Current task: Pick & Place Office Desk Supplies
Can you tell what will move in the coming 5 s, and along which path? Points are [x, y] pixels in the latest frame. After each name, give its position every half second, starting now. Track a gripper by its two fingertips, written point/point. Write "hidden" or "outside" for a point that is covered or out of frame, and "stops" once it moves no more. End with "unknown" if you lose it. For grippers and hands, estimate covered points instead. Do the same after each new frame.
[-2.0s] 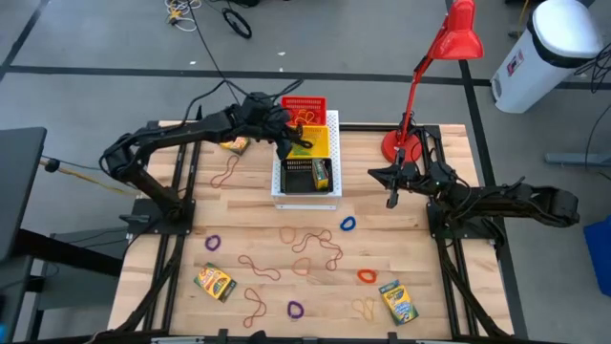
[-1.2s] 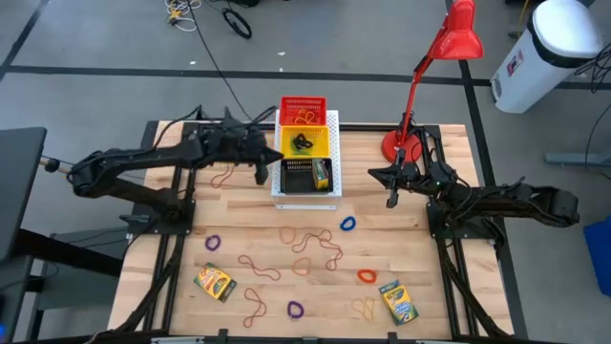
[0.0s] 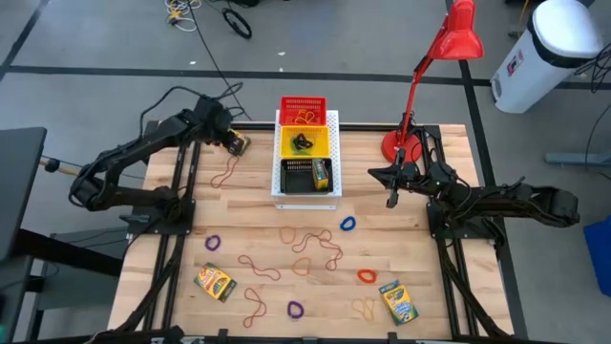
yellow and green crayon box: [234, 142] [234, 142] [234, 142] [234, 142] [234, 142] [229, 138] [232, 136] [240, 138] [238, 159] hidden [264, 219]
robot's left gripper: [237, 138]/[239, 139] [239, 148]/[239, 148] [226, 134]/[231, 135] [223, 135]/[229, 137] [225, 138]/[226, 138] [221, 134]/[221, 134] [225, 122]/[225, 122] [231, 122]/[231, 122] [227, 138]/[227, 138] [232, 165]/[232, 165] [253, 212]/[253, 212]
robot's right gripper: [368, 171]/[368, 170] [367, 172]/[367, 172] [369, 169]/[369, 168] [368, 172]/[368, 172] [368, 172]/[368, 172] [368, 172]/[368, 172] [368, 172]/[368, 172] [368, 172]/[368, 172] [368, 172]/[368, 172] [367, 174]/[367, 174] [366, 183]/[366, 183]

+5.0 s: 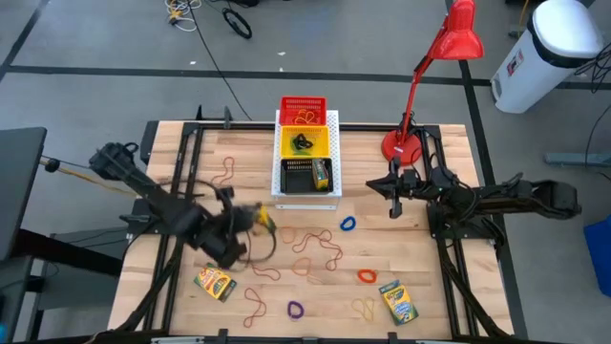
yellow and green crayon box: [264, 219] [300, 239] [316, 244] [317, 247] [318, 248] [318, 248] [318, 248] hidden hidden hidden hidden
robot's left gripper: [253, 212]/[253, 212] [297, 233]/[297, 233] [316, 241]/[316, 241] [317, 248]/[317, 248] [314, 241]/[313, 247] [280, 243]/[280, 244] [263, 229]/[263, 230] [268, 205]/[268, 206] stops
robot's right gripper: [366, 183]/[366, 183] [364, 198]/[364, 198] [364, 212]/[364, 211] [365, 214]/[365, 214] [365, 213]/[365, 213] [351, 209]/[351, 209] [333, 223]/[335, 219] [317, 244]/[327, 233] [314, 253]/[327, 240] [316, 253]/[326, 244] [305, 254]/[311, 249]

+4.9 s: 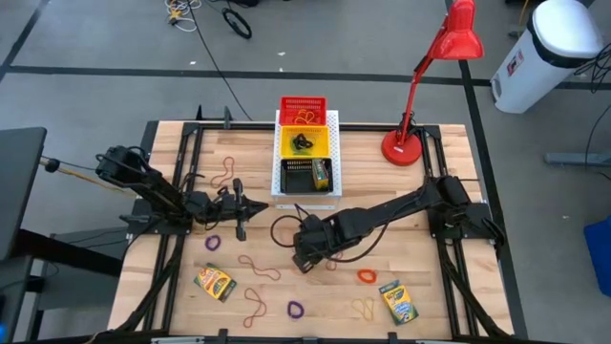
yellow and green crayon box: hidden hidden [303, 161] [303, 167] [304, 172] stops
robot's right gripper: [310, 254]/[315, 250] [296, 211]/[303, 207] [305, 162]/[311, 160] [305, 166]/[312, 164] [304, 172]/[311, 169] [307, 172]/[314, 168] [305, 174]/[312, 170] [302, 174]/[312, 169] [297, 173]/[308, 168] [298, 166]/[308, 161] [302, 164]/[311, 159]

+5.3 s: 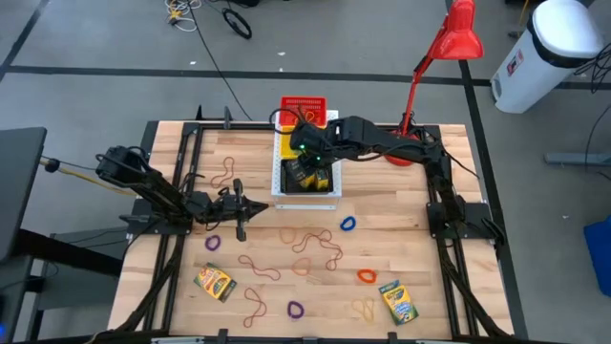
robot's right gripper: [304, 166]/[309, 162] [306, 165]/[308, 163] [308, 164]/[309, 164] [316, 168]/[316, 167] [316, 168]/[319, 167] [307, 162]/[317, 158] [327, 146]/[328, 145] [321, 172]/[321, 172] [337, 212]/[337, 212] [348, 214]/[348, 213] [350, 222]/[350, 221]

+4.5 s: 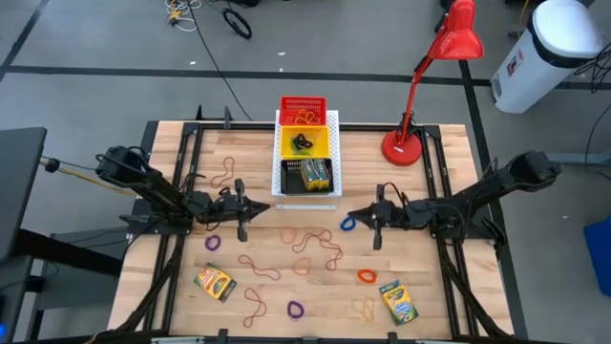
thin orange rubber band: [287, 234] [287, 234] [287, 234] [287, 234] [287, 234] [287, 234] [287, 237] [283, 243] [269, 217] [264, 164] [280, 114]
robot's left gripper: [270, 205]/[270, 206] [271, 205]/[271, 206] [282, 228]/[282, 229] [288, 241]/[287, 249] [292, 239]/[292, 246] [289, 245]/[289, 245] [287, 247]/[287, 247] [286, 252]/[286, 252] [271, 228]/[271, 228] [264, 170]/[264, 171] [281, 114]/[281, 114]
robot's right gripper: [348, 214]/[348, 213] [350, 222]/[350, 221] [351, 229]/[351, 229] stops

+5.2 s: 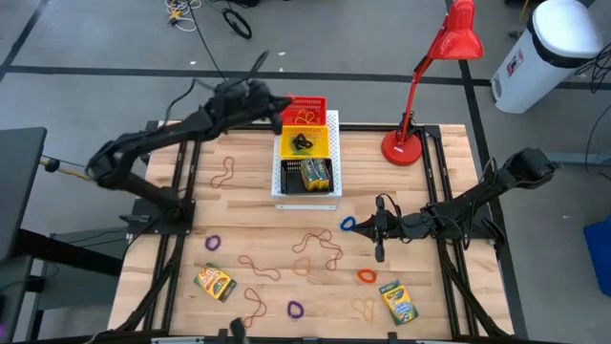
thin orange rubber band: [290, 97] [302, 105] [304, 111] stops
robot's left gripper: [292, 100]/[292, 100] [302, 104]/[304, 105] [297, 104]/[300, 110] [279, 126]/[280, 129] [264, 140]/[265, 143] [266, 160]/[267, 163] [267, 165]/[268, 168] [264, 192]/[264, 193] [262, 218]/[262, 218] [255, 242]/[255, 242] [248, 259]/[248, 260]

